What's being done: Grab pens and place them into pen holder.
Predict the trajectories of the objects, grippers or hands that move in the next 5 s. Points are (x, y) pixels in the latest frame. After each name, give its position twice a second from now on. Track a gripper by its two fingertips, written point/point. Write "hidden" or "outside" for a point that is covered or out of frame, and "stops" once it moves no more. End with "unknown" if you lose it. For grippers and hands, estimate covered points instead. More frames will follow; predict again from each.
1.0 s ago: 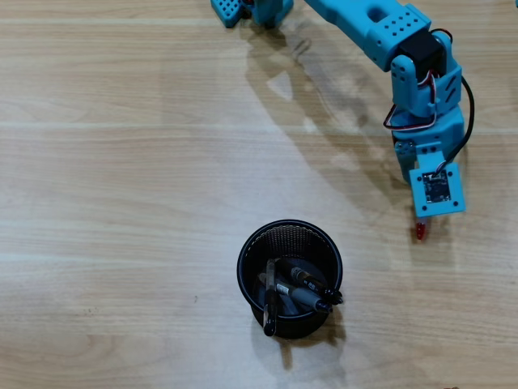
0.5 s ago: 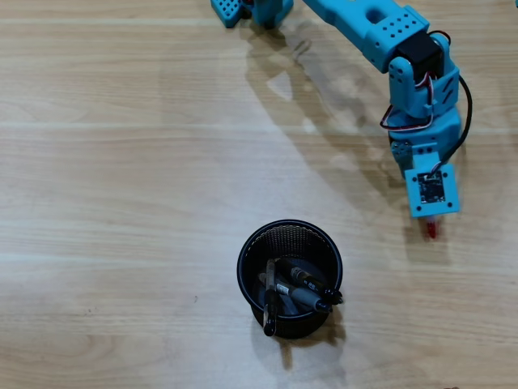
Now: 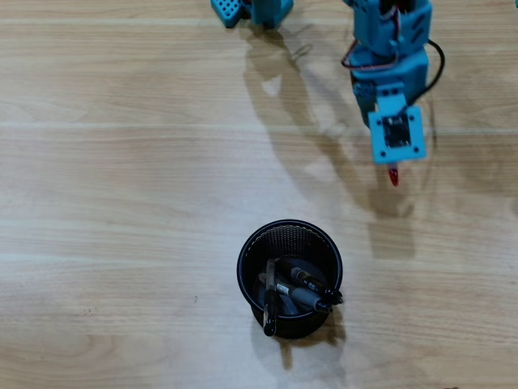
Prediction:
red and white pen: (388, 145) (361, 117) (333, 89) (341, 188) (315, 261) (313, 273) (324, 267) (300, 283) (280, 296) stops
blue robot gripper: (383, 143)/(397, 141) (352, 121)/(368, 118) (321, 99)/(340, 95) (326, 196)/(346, 189) (300, 266)/(321, 261) (297, 277)/(317, 271) (311, 274)/(332, 269) (321, 254)/(336, 252) (308, 165)/(318, 166) (272, 46)/(278, 47) (253, 44)/(255, 40)

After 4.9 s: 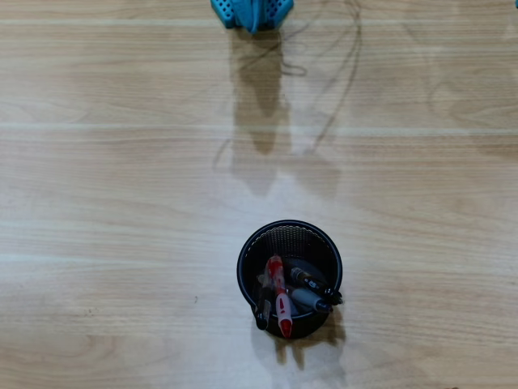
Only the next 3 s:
blue robot gripper: (253, 33)/(255, 29) (253, 81)/(256, 77) (256, 93)/(258, 89) stops

